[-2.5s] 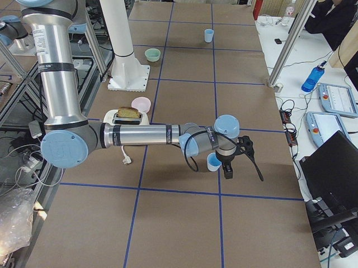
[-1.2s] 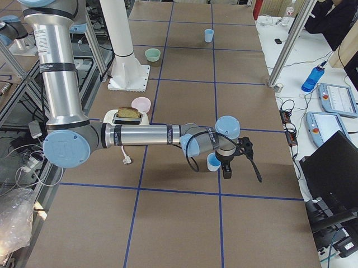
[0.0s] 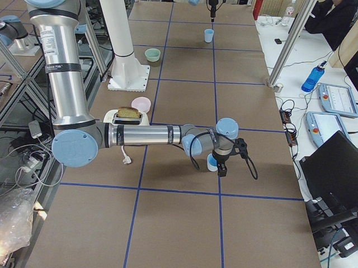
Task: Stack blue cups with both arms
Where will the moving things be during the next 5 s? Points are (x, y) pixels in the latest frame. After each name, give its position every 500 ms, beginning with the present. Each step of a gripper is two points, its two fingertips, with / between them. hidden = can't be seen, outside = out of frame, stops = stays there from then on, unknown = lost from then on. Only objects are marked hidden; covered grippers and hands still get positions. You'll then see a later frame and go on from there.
robot's left gripper: (213, 17)/(212, 21) (213, 21)/(212, 26) (213, 23)/(211, 28) (213, 24)/(211, 29) (212, 26)/(211, 31) stops

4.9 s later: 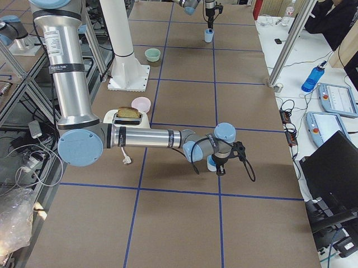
light blue cup: (214, 162) (214, 163) (215, 162) (219, 157) (222, 150) (222, 129) (222, 108) (221, 90) (221, 89) (220, 87) (218, 84)
light blue cup: (209, 36) (209, 36) (209, 35) (209, 35) (208, 34) hidden hidden hidden hidden hidden (191, 75)
robot's left gripper: (211, 28)/(210, 31) (211, 29)/(210, 31) (210, 30)/(210, 30) (210, 30)/(210, 30) (209, 28)/(209, 28) (209, 34)/(209, 35) (201, 53)/(201, 53) (195, 64)/(195, 64) (192, 68)/(192, 68) stops
robot's right gripper: (216, 163)/(218, 173) (216, 167)/(217, 171) (217, 168)/(217, 168) (220, 163)/(220, 163) (224, 153)/(224, 154) (228, 129)/(228, 130) (224, 102)/(224, 103) (219, 91)/(219, 92) (218, 88)/(218, 88) stops

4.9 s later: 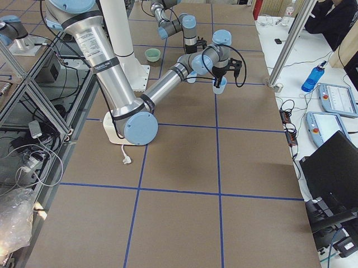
light blue cup: (219, 85) (211, 76) (203, 68) (196, 61) (192, 63) (192, 64) stops
robot's left gripper: (192, 68)/(192, 69) (195, 56)/(195, 62) (208, 27)/(207, 32) (217, 8)/(214, 12) (216, 1)/(213, 6) (215, 1)/(213, 6) (215, 1)/(213, 6) (214, 2)/(212, 7) (215, 2)/(212, 6) outside/(211, 4) outside/(210, 4)
robot's right gripper: (218, 87)/(218, 87) (213, 84)/(213, 84) (202, 70)/(202, 70) (193, 61)/(193, 62) (190, 65)/(189, 65) stops

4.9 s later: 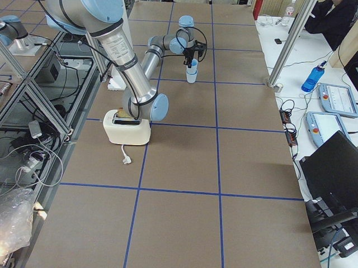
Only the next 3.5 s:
light blue cup: (192, 66) (192, 68) (192, 71) (192, 74) stops
robot's right gripper: (189, 67)/(189, 68) (190, 68)/(190, 68) (193, 66)/(190, 72) (206, 73)/(205, 83) (221, 103)/(222, 115) (228, 131)/(232, 146) (233, 154)/(238, 172) (234, 157)/(238, 175)

